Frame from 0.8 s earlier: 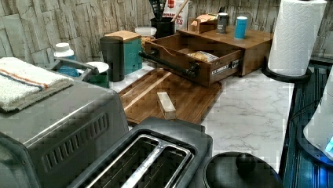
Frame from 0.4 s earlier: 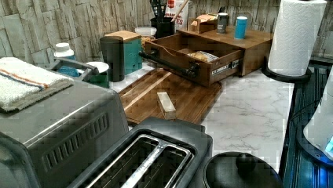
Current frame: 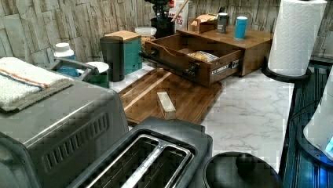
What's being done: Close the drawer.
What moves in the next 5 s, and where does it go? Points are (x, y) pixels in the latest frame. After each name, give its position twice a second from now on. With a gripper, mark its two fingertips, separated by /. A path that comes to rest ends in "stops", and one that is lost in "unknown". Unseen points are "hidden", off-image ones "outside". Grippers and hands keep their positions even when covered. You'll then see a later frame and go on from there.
wooden drawer with black handle: (191, 58) (191, 58) (191, 58) (191, 58) (191, 58) (195, 56) (202, 54) (214, 51) (221, 49) stops
black robot gripper: (159, 36)/(162, 36) (157, 47)/(160, 47) (153, 60)/(156, 60) (151, 70)/(154, 70) (149, 73)/(152, 74) (157, 69)/(160, 70) (168, 64)/(170, 65) (183, 59)/(185, 59) (192, 55)/(195, 55) stops

